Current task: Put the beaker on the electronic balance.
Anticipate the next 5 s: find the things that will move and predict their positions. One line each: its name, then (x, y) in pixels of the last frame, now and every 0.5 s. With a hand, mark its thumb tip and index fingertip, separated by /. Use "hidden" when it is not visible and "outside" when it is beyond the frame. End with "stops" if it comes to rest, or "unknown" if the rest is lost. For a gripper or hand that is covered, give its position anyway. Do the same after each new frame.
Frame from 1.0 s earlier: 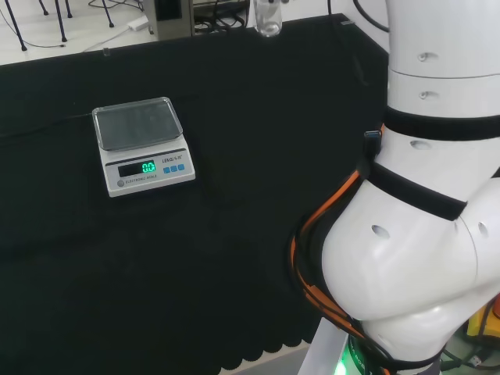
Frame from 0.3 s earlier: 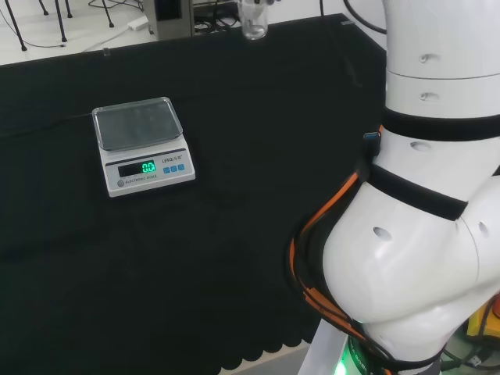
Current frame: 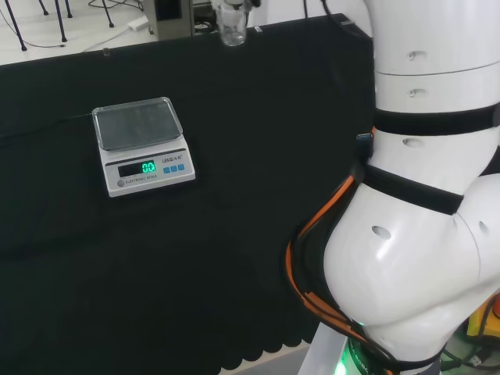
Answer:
clear glass beaker: (231, 24) (184, 38) (150, 55) (144, 63) (137, 71) (137, 71) (137, 71) (131, 85) (144, 130) (128, 112) (123, 104)
white robot hand: (231, 20)/(220, 9) (184, 34)/(171, 21) (151, 52)/(137, 39) (145, 60)/(130, 48) (139, 69)/(123, 56) (139, 69)/(123, 56) (139, 69)/(123, 56) (133, 84)/(116, 72) (145, 129)/(128, 117) (130, 112)/(112, 100) (124, 105)/(108, 91)

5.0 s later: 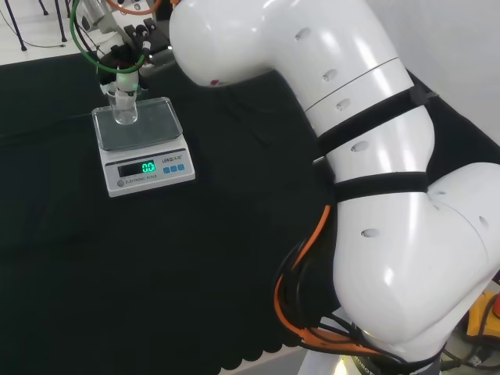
clear glass beaker: (123, 104) (123, 102) (136, 116) (136, 116) (134, 120) stops
white robot hand: (124, 105)/(108, 91) (125, 103)/(109, 89) (137, 117)/(122, 103) (137, 117)/(122, 103) (135, 116)/(123, 100) (133, 123)/(118, 96) (123, 112)/(108, 77) (147, 84)/(136, 61) (177, 59)/(168, 45) (225, 48)/(217, 32) (254, 45)/(249, 27)

